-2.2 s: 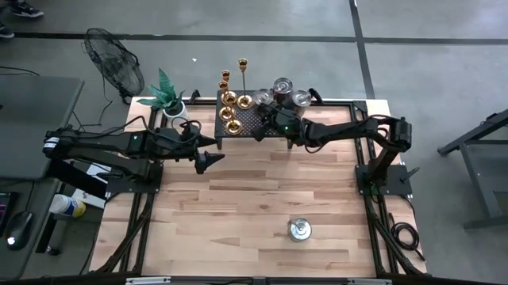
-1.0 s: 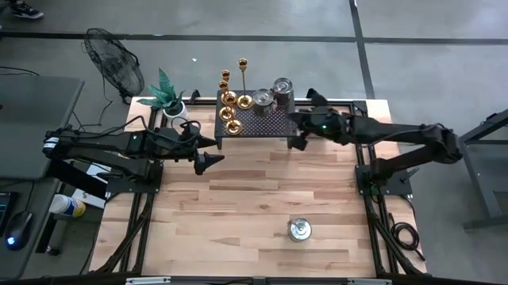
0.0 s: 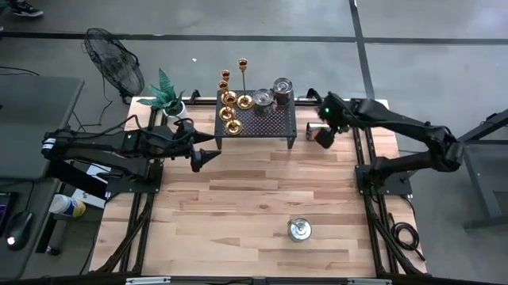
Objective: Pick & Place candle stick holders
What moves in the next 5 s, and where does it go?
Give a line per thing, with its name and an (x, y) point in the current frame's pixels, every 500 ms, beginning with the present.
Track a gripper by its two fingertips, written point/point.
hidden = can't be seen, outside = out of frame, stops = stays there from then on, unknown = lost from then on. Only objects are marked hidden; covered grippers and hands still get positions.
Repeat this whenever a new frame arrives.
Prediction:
shiny steel canister: (317, 131) (317, 131) (317, 131) (315, 133) (311, 134) (310, 139) (312, 146) (313, 153) (305, 157) (307, 163) (302, 169)
robot's right gripper: (321, 134)/(330, 123) (318, 125)/(330, 120) (324, 132)/(329, 120) (324, 137)/(323, 124) (314, 139)/(313, 127) (321, 149)/(320, 137) (322, 156)/(322, 145) (319, 159)/(318, 147) (310, 162)/(310, 150) (314, 169)/(313, 156) (310, 178)/(309, 165)

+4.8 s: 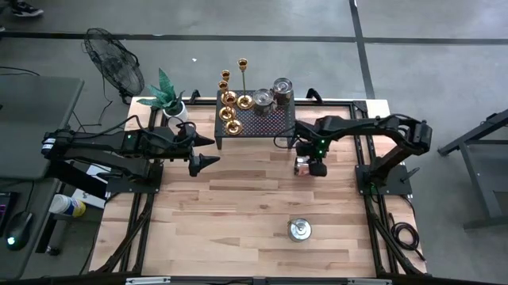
shiny steel canister: (306, 166) (297, 174) (295, 177) (303, 173) (311, 169) (315, 167) (320, 164) (321, 165) (320, 167) (319, 168) (316, 167)
robot's right gripper: (313, 174)/(313, 161) (304, 182)/(304, 169) (304, 185)/(303, 172) (304, 184)/(303, 172) (318, 173)/(316, 159) (328, 168)/(327, 156) (327, 163)/(328, 151) (331, 163)/(340, 156) (328, 166)/(337, 161) (325, 168)/(333, 164) (324, 165)/(329, 162)

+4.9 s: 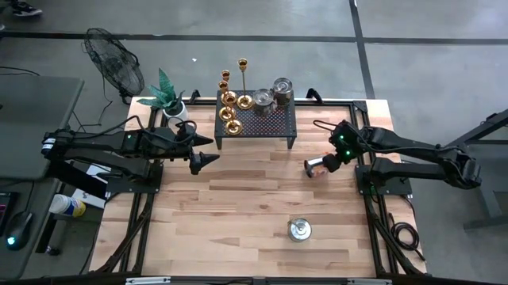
shiny steel canister: (317, 167) (314, 167) (313, 166) (312, 165) stops
robot's right gripper: (323, 166)/(329, 162) (326, 164)/(328, 162) (327, 163)/(327, 163) (327, 162)/(327, 162) (318, 169)/(320, 163) (307, 163)/(309, 151) (317, 159)/(315, 146) (321, 157)/(317, 143) (320, 152)/(319, 137) (311, 163)/(311, 147) (311, 161)/(311, 145)

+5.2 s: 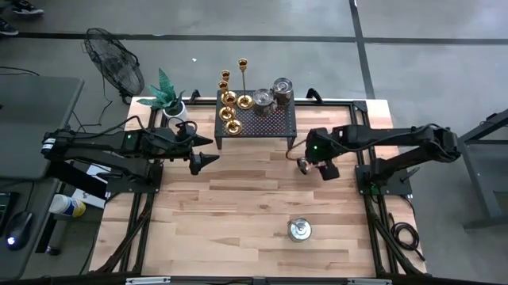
shiny steel canister: (310, 162) (310, 162) (310, 162) (310, 162) (310, 163) (310, 163) (311, 163) (314, 158) (316, 154) hidden hidden
robot's right gripper: (315, 166)/(312, 150) (319, 175)/(311, 160) (319, 177)/(311, 162) (317, 174)/(310, 156) (317, 171)/(311, 152) (313, 173)/(307, 156) (313, 175)/(308, 160) (316, 171)/(315, 156) (320, 160)/(321, 144) (318, 130)/(314, 112) (308, 112)/(294, 101)

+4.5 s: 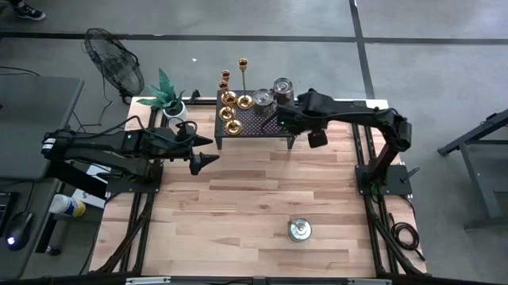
robot's right gripper: (318, 130)/(314, 112) (308, 112)/(294, 101) (300, 113)/(283, 106) (298, 113)/(281, 106) (297, 115)/(281, 105) (294, 114)/(278, 104) (294, 115)/(279, 104) (296, 117)/(280, 106) (298, 119)/(279, 113) (297, 121)/(278, 115) (294, 122)/(275, 118)

